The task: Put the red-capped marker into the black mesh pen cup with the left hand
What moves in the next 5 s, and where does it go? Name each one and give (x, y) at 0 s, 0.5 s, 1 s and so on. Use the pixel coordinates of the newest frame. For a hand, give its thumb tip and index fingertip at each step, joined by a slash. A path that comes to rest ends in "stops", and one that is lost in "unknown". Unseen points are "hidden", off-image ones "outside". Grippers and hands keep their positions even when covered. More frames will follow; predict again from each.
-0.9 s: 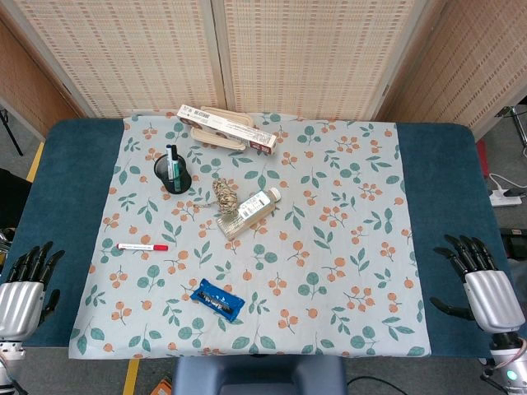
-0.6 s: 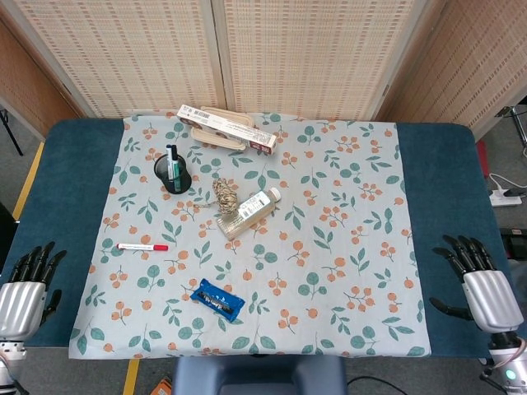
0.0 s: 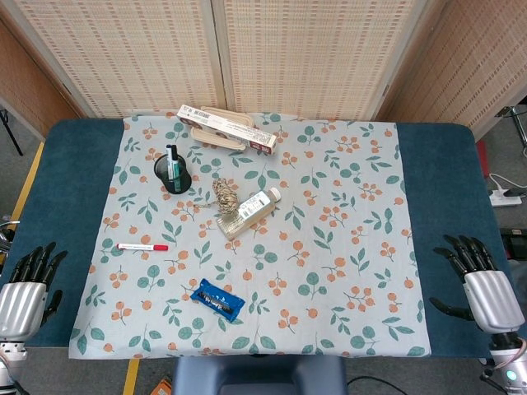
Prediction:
left robot hand: (59, 290)/(67, 252) (67, 289)/(73, 249) (113, 272)/(125, 239) (137, 258)/(147, 233) (147, 254)/(155, 233) (150, 253)/(158, 236) (153, 253)/(160, 239) (154, 252)/(162, 242) (153, 254)/(160, 244) stops

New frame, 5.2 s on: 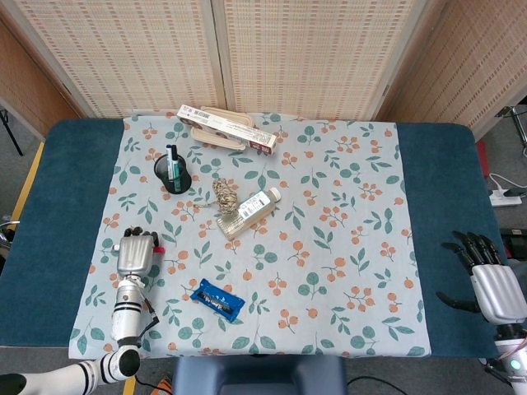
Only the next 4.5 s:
red-capped white marker: (139, 249) (141, 228) (162, 192) (170, 156) (176, 154) (176, 161) (179, 166) stops
left robot hand: (151, 253)/(156, 244) (154, 233)/(160, 223) (162, 194)/(163, 181) (168, 155)/(170, 143) (174, 151)/(177, 140) (174, 157)/(174, 145) (171, 160)/(170, 144) (148, 164)/(160, 134) (88, 249)/(96, 216) (28, 281)/(32, 245)
right robot hand: (437, 293)/(441, 244) (437, 293)/(442, 244) (438, 292)/(444, 244) (437, 291)/(442, 243) (434, 291)/(441, 242) (435, 291)/(441, 242) (434, 292)/(441, 243) (429, 295)/(436, 245) (420, 302)/(422, 253) (419, 303)/(421, 253)

